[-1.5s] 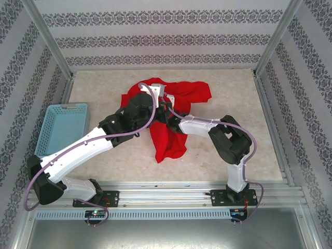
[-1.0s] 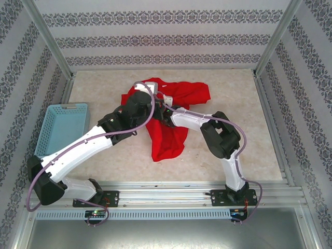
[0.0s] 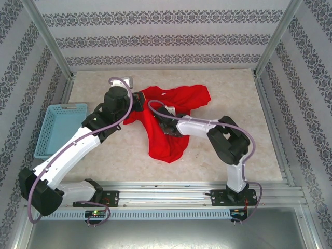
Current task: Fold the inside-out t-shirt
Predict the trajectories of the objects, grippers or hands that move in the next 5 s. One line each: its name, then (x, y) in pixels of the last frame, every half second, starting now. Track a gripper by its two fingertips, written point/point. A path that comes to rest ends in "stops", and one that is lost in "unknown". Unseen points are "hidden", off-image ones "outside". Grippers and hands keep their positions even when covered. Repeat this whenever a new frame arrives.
red t-shirt: (168, 117) (168, 124) (169, 131) (171, 135) (171, 143) (172, 141) (164, 133) (163, 137) (166, 142) (167, 141) (170, 141)
robot's left gripper: (142, 94)/(142, 94) (136, 100)/(136, 100) (138, 110)/(138, 110) (127, 112)/(127, 112) (147, 121)/(158, 122) (162, 136)/(167, 136) (139, 104)/(139, 104) (145, 128)/(145, 128) (145, 133)/(145, 133) (142, 130)/(142, 130) (143, 117)/(146, 117)
robot's right gripper: (168, 127)/(168, 127) (170, 131)/(170, 131) (177, 141)/(177, 141) (194, 124)/(194, 124) (186, 151)/(186, 151) (187, 150)/(187, 150) (195, 143)/(195, 142) (190, 154)/(200, 151) (169, 140)/(181, 138) (184, 128)/(184, 128) (189, 136)/(190, 136)

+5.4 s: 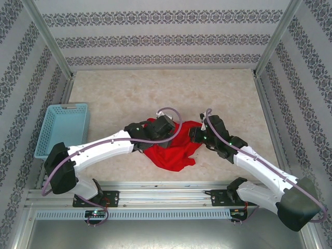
red t-shirt: (172, 143) (172, 143) (170, 143) (170, 143) (169, 143) (169, 143) (172, 144) (174, 144) (175, 142) (189, 142) (190, 142)
robot's left gripper: (158, 132)/(169, 136) (157, 141)/(162, 143) (166, 129)/(166, 129) (164, 126)/(164, 126) (165, 127)/(166, 127) (159, 123)/(160, 122) (153, 120)/(165, 123) (162, 129)/(173, 132) (168, 125)/(169, 125) (147, 94)/(147, 94) (153, 127)/(162, 130)
robot's right gripper: (190, 131)/(190, 131) (190, 129)/(190, 129) (192, 130)/(192, 130) (181, 136)/(190, 134) (169, 140)/(175, 137) (174, 134)/(174, 134) (179, 120)/(179, 120) (178, 119)/(179, 119) (187, 119)/(187, 119) (208, 106)/(208, 106) (175, 113)/(176, 113)

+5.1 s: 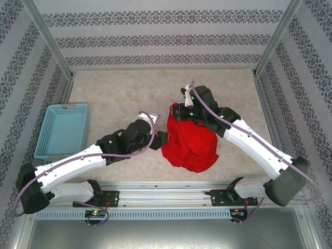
red t-shirt: (189, 142) (187, 142) (186, 142) (183, 142) (179, 142) (179, 142) (179, 141) (178, 139) (175, 141) stops
robot's left gripper: (156, 130)/(166, 134) (164, 134)/(172, 135) (161, 125)/(161, 125) (149, 123)/(149, 123) (133, 132)/(143, 133) (154, 135)/(168, 139) (165, 144)/(166, 144) (135, 120)/(135, 120) (142, 128)/(142, 128) stops
robot's right gripper: (172, 111)/(173, 111) (172, 112)/(172, 112) (179, 132)/(196, 129) (202, 145)/(205, 145) (197, 135)/(197, 135) (195, 136)/(196, 136) (198, 133)/(198, 134) (202, 128)/(202, 128) (182, 129)/(193, 128) (165, 130)/(178, 125) (174, 116)/(174, 116)

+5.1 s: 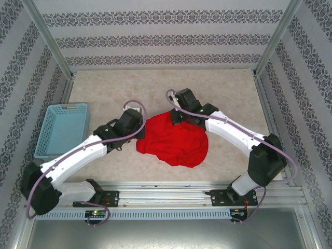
robot's left gripper: (139, 127)/(142, 127) (150, 124)/(160, 126) (155, 123)/(166, 123) (167, 126)/(167, 126) (166, 128)/(166, 128) (166, 128)/(166, 128) (164, 127)/(165, 127) (160, 129)/(162, 129) (169, 131)/(178, 133) (177, 127)/(181, 128) (176, 124)/(176, 124)
robot's right gripper: (173, 114)/(173, 114) (167, 111)/(167, 111) (170, 114)/(171, 114) (183, 109)/(183, 109) (184, 110)/(195, 110) (176, 131)/(183, 130) (179, 128)/(179, 128) (182, 126)/(182, 126) (182, 128)/(182, 128) (182, 132)/(182, 132) (188, 129)/(189, 129)

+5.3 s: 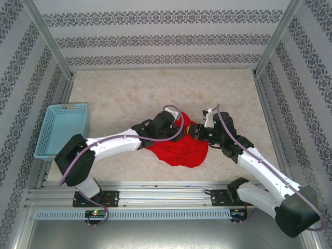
robot's left gripper: (176, 129)/(182, 131) (182, 129)/(188, 131) (181, 127)/(181, 127) (179, 130)/(179, 131) (180, 133)/(181, 133) (176, 137)/(176, 137) (165, 144)/(171, 146) (167, 135)/(171, 136) (166, 136)/(166, 136) (162, 130)/(162, 130) (160, 133)/(160, 133)
robot's right gripper: (187, 129)/(187, 129) (187, 132)/(187, 132) (195, 133)/(195, 133) (198, 124)/(200, 125) (182, 138)/(190, 137) (184, 132)/(189, 132) (176, 135)/(181, 135) (175, 140)/(181, 139) (172, 141)/(177, 141) (171, 150)/(177, 149) (170, 141)/(174, 141)

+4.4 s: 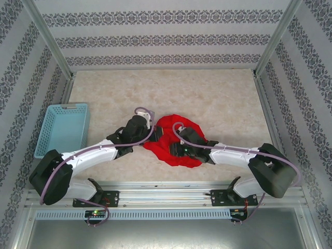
red t-shirt: (176, 142) (176, 142) (176, 142) (176, 142) (176, 142) (175, 141) (174, 141) (167, 137) (160, 133) stops
robot's left gripper: (162, 130)/(162, 130) (160, 132)/(160, 132) (159, 135)/(159, 135) (159, 135)/(159, 135) (159, 133)/(160, 133) (149, 128)/(161, 128) (157, 127)/(161, 127) (132, 105)/(132, 105) (156, 108)/(156, 108) (157, 116)/(158, 116) (157, 116)/(157, 116)
robot's right gripper: (171, 149)/(176, 148) (172, 142)/(176, 142) (166, 140)/(171, 141) (164, 138)/(166, 138) (169, 137)/(170, 137) (184, 136)/(184, 136) (193, 145)/(193, 145) (197, 146)/(198, 146) (194, 125)/(195, 125) (197, 134)/(197, 134) (201, 152)/(201, 152)

